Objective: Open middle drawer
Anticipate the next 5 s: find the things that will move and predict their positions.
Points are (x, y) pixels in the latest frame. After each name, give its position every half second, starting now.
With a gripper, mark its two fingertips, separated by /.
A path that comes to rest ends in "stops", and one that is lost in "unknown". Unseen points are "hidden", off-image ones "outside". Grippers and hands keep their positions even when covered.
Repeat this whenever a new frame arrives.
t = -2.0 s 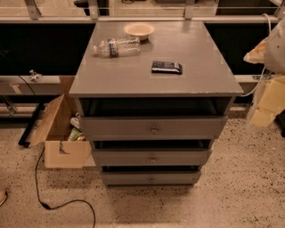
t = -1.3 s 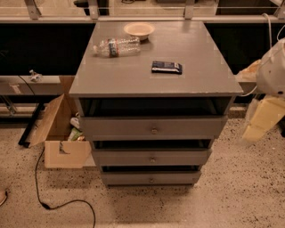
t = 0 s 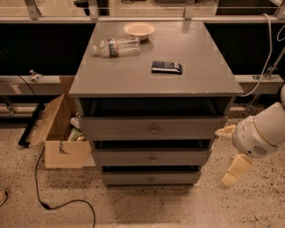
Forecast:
robot gripper: (215, 133)/(222, 187) (210, 137)/(215, 187) (202, 141)/(209, 189) (197, 144)/(203, 189) (195, 144)/(201, 188) (194, 145)/(199, 187) (191, 146)/(196, 186) (187, 144)/(191, 183) (185, 142)/(189, 179) (184, 142)/(187, 176) (185, 146)/(186, 171)

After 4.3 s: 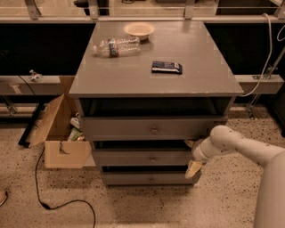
gray drawer with round knob: (152, 154) (152, 156) (152, 157) (152, 161) (152, 165) (152, 165) (152, 164) (152, 163) (152, 162) (152, 167) (152, 171)
robot gripper: (184, 141)/(187, 178) (185, 145)/(186, 173) (185, 149)/(185, 168) (186, 156)/(186, 168) (188, 165)/(187, 177) (188, 165)/(187, 176) (188, 162)/(189, 183) (188, 157)/(192, 192) (188, 156)/(193, 197) (189, 168)/(190, 193) (190, 177)/(190, 194)

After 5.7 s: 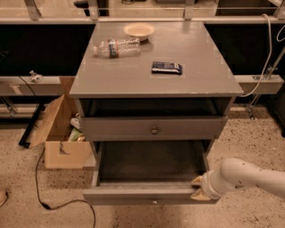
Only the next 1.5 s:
robot gripper: (191, 183)/(191, 197) (191, 183)/(191, 197) (192, 179)/(194, 204) (193, 176)/(197, 212)

